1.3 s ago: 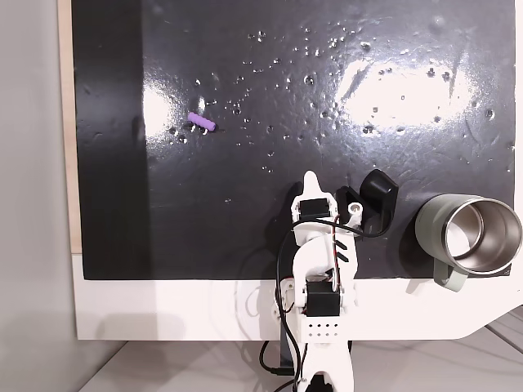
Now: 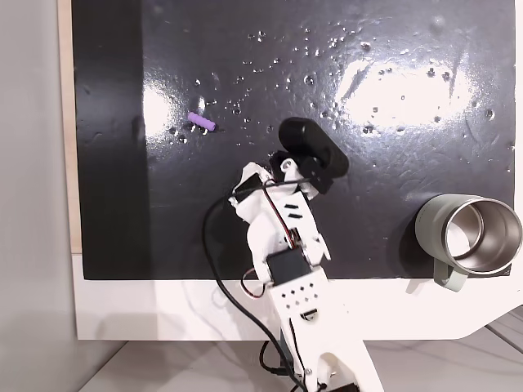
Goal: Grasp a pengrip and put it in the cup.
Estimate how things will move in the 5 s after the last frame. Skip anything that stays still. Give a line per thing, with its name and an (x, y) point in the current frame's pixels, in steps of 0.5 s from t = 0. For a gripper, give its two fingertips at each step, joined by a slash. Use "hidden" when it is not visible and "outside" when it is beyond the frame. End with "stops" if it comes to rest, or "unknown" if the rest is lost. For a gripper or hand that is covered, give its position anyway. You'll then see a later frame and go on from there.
gripper: (255, 163)/(255, 163) (228, 158)/(228, 158) (202, 150)/(202, 150) (209, 155)/(197, 155) (215, 134)/(200, 137) (211, 126)/(191, 137) (213, 117)/(196, 133) (213, 112)/(197, 128) (213, 115)/(213, 116) (247, 108)/(246, 109) (357, 124)/(356, 124)

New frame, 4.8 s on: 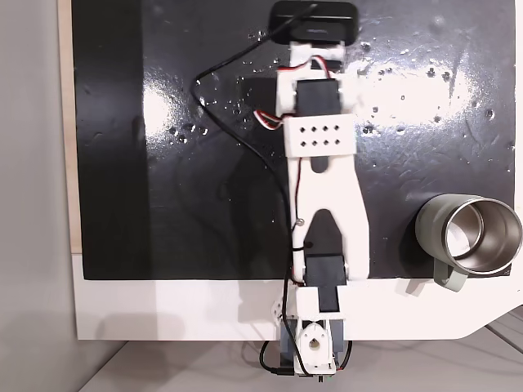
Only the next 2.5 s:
gripper: (311, 104)/(310, 104) (434, 159)/(433, 159) (507, 219)/(506, 218) outside outside/(512, 216) outside/(510, 213)

